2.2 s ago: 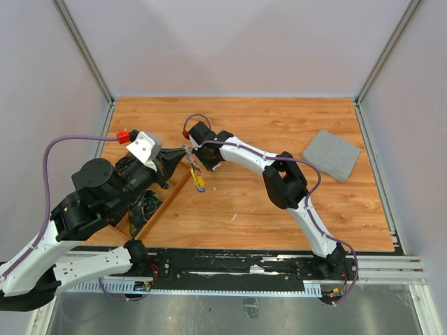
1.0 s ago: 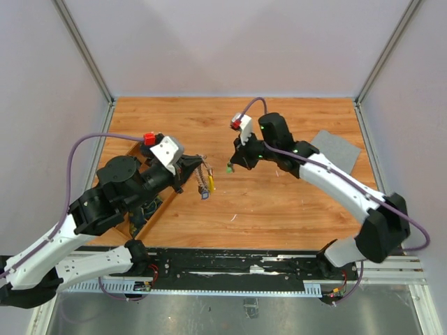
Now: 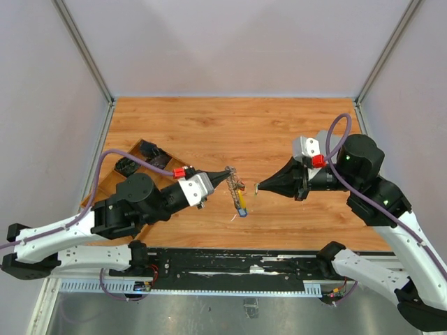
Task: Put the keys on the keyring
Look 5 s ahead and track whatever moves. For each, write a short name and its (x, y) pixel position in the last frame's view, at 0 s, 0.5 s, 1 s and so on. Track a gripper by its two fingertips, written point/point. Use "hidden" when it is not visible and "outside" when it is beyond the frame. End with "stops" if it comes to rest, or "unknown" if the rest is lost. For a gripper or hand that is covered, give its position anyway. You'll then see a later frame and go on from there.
keyring with coiled cord and coloured keys: (237, 193) (236, 189) (238, 183) (237, 178) (237, 177) (236, 181) (236, 183) (234, 178) (236, 185) (237, 193) (244, 195)
green-headed key: (256, 188) (253, 184) (248, 175) (246, 174) (244, 176) (244, 175) (244, 173) (242, 174) (242, 174) (245, 183) (250, 187)
robot's left gripper: (231, 172)/(231, 172) (235, 168)/(235, 168) (237, 167)/(237, 167) (238, 166)/(238, 166) (238, 166)/(238, 166) (237, 165)/(237, 165) (236, 164)/(236, 164) (236, 164)/(236, 164) (237, 166)/(237, 166) (238, 176)/(238, 176) (244, 182)/(244, 182)
robot's right gripper: (258, 186)/(258, 185) (258, 181)/(258, 181) (250, 169)/(250, 168) (246, 168)/(246, 168) (244, 168)/(244, 168) (244, 165)/(244, 165) (244, 163)/(245, 163) (241, 162)/(241, 162) (249, 164)/(253, 153) (260, 175)/(262, 161) (260, 186)/(260, 171)

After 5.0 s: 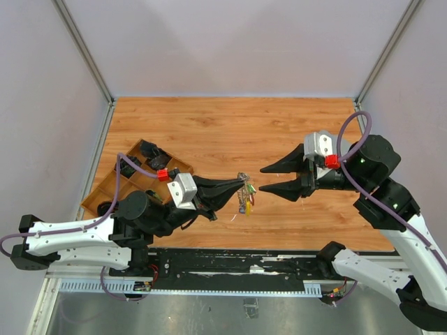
keyring with coiled cord and coloured keys: (244, 195) (247, 207) (247, 207) (248, 201) (249, 212) (253, 204) (259, 214) (259, 225) (256, 222) (258, 228) (259, 219)
green-headed key: (251, 187) (252, 191) (253, 192) (252, 193) (254, 195) (262, 200) (268, 207) (266, 211) stops
robot's left gripper: (244, 182)/(244, 182) (246, 184)/(246, 184) (248, 187)/(248, 187) (248, 187)/(248, 187) (247, 186)/(250, 191) (245, 184)/(250, 195) (251, 191)/(256, 206) (257, 197)/(261, 211) (260, 203)/(262, 209) stops
robot's right gripper: (259, 187)/(259, 171) (254, 187)/(253, 173) (251, 186)/(250, 178) (250, 185)/(250, 183) (252, 187)/(252, 186) (261, 193)/(261, 192) (264, 201)/(264, 200) (264, 205)/(264, 204) (264, 207)/(264, 206) stops

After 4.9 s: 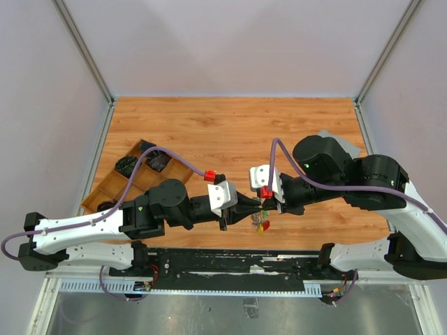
keyring with coiled cord and coloured keys: (260, 219) (258, 217) (252, 214) (245, 202) (244, 197) (240, 202) (239, 202) (241, 199) (237, 201) (242, 196) (243, 210)
green-headed key: (265, 213) (262, 210) (258, 202) (250, 191) (247, 187) (246, 188) (246, 188) (245, 188) (245, 188) (245, 188) (249, 199)
robot's left gripper: (261, 204)/(262, 208) (261, 207)/(261, 207) (255, 195)/(255, 195) (245, 181)/(245, 181) (243, 179)/(243, 179) (242, 179)/(242, 179) (241, 178)/(241, 178) (241, 178)/(241, 178) (241, 179)/(241, 179) (241, 180)/(241, 180) (243, 190)/(243, 190)
robot's right gripper: (262, 208)/(262, 208) (262, 209)/(262, 208) (267, 193)/(271, 178) (264, 168)/(274, 160) (248, 178)/(251, 174) (247, 179)/(249, 176) (246, 178)/(247, 178) (247, 179)/(247, 178) (246, 179)/(246, 179) (251, 177)/(253, 173) (263, 184)/(264, 177)

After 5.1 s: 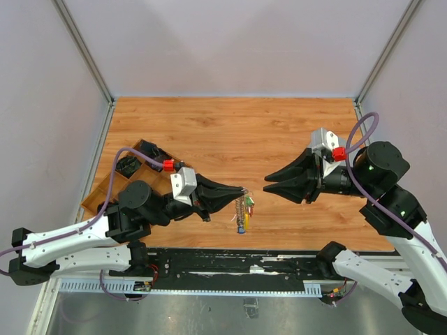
keyring with coiled cord and coloured keys: (243, 212) (242, 214) (241, 216) (245, 214) (245, 216) (249, 215) (258, 212) (261, 210) (258, 215) (258, 215) (249, 208)
green-headed key: (249, 200) (250, 203) (250, 206) (250, 207) (250, 207) (256, 206) (265, 203) (269, 204) (266, 206) (264, 205) (255, 198)
robot's left gripper: (244, 191)/(244, 191) (245, 196)/(245, 196) (246, 198)/(246, 198) (246, 197)/(246, 197) (246, 197)/(246, 197) (244, 191)/(245, 200) (249, 190)/(252, 201) (256, 191)/(260, 203) (261, 195)/(263, 201) (262, 200)/(262, 200) (253, 192)/(253, 192)
robot's right gripper: (263, 186)/(263, 178) (258, 195)/(257, 185) (253, 198)/(252, 188) (250, 202)/(249, 193) (247, 200)/(247, 197) (252, 196)/(252, 196) (264, 200)/(264, 199) (267, 198)/(267, 198) (263, 201)/(263, 200) (263, 201)/(263, 198) (259, 186)/(264, 174)

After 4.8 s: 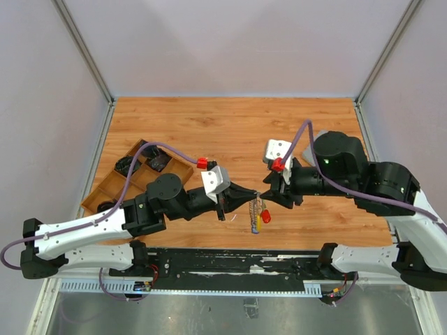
keyring with coiled cord and coloured keys: (258, 214) (247, 204) (242, 202) (241, 202) (243, 204) (243, 202) (242, 202) (243, 204) (243, 202) (243, 208) (245, 219)
green-headed key: (263, 204) (250, 193) (251, 191) (248, 192) (248, 193) (248, 192) (247, 192) (246, 193) (245, 193) (246, 201) (248, 210)
robot's left gripper: (256, 194)/(256, 194) (248, 187)/(248, 187) (246, 185)/(246, 185) (245, 185)/(245, 185) (245, 185)/(245, 185) (245, 185)/(245, 185) (245, 185)/(245, 185) (245, 185)/(245, 185) (244, 184)/(244, 184) (245, 190)/(245, 190) (247, 201)/(247, 201)
robot's right gripper: (260, 195)/(263, 182) (255, 181)/(261, 174) (252, 178)/(258, 175) (245, 182)/(249, 180) (248, 183)/(253, 180) (249, 184)/(251, 182) (250, 183)/(250, 183) (251, 184)/(252, 183) (252, 185)/(257, 181) (250, 193)/(255, 180) (251, 206)/(253, 192)

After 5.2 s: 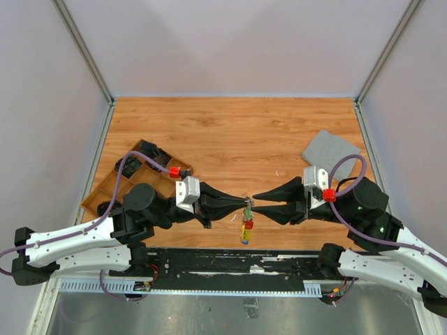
keyring with coiled cord and coloured keys: (247, 222) (244, 221) (244, 219) (253, 217) (260, 222) (258, 222) (258, 224) (252, 211) (245, 201) (243, 206) (238, 200)
green-headed key: (248, 212) (247, 213) (248, 212) (259, 209) (266, 214) (264, 214) (263, 214) (254, 199) (245, 187) (244, 186) (242, 189)
robot's left gripper: (247, 202)/(247, 202) (248, 204)/(248, 204) (247, 202)/(247, 205) (247, 196)/(249, 206) (256, 197)/(259, 209) (260, 200)/(262, 209) (261, 205)/(261, 205) (254, 194)/(254, 194) (239, 180)/(239, 180) stops
robot's right gripper: (250, 206)/(251, 197) (248, 208)/(248, 202) (248, 205)/(248, 204) (258, 201)/(258, 200) (264, 208)/(264, 208) (263, 209)/(263, 208) (261, 206)/(261, 199) (261, 179)/(268, 169) (250, 180)/(256, 176) (245, 178)/(248, 176) (244, 179)/(244, 178)

